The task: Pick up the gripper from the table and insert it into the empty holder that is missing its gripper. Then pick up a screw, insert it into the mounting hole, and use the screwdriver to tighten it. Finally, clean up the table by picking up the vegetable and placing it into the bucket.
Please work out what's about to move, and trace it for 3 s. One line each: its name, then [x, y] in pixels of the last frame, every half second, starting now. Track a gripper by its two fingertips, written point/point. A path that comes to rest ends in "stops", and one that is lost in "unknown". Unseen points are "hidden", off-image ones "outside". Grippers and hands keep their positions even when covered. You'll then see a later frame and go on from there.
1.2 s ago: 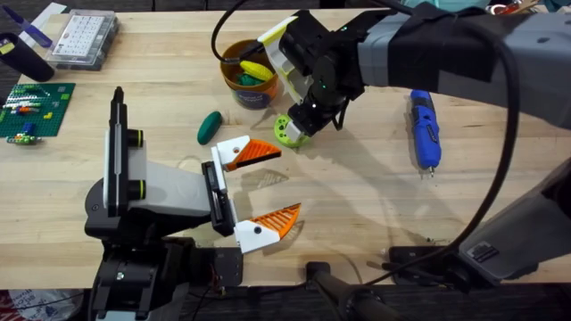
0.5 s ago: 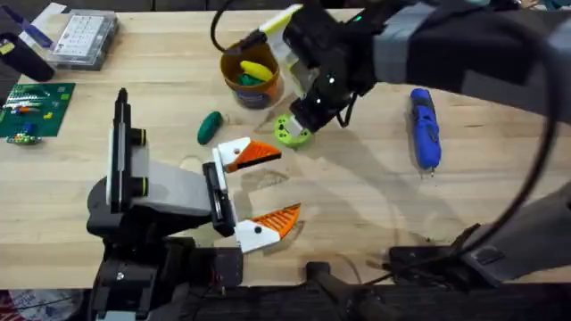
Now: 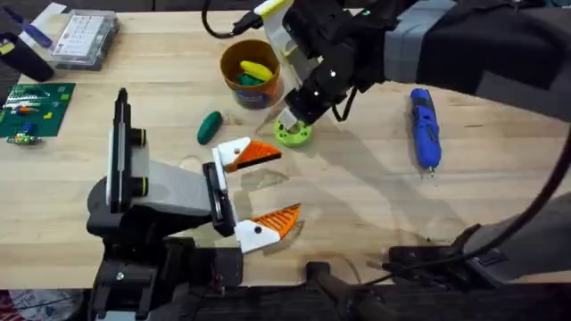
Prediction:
right gripper: [284, 122]/[319, 82] [268, 134]/[304, 93] [267, 140]/[301, 100] [274, 134]/[295, 108] [283, 123]/[288, 117] [285, 122]/[290, 117] [298, 103]/[302, 97]

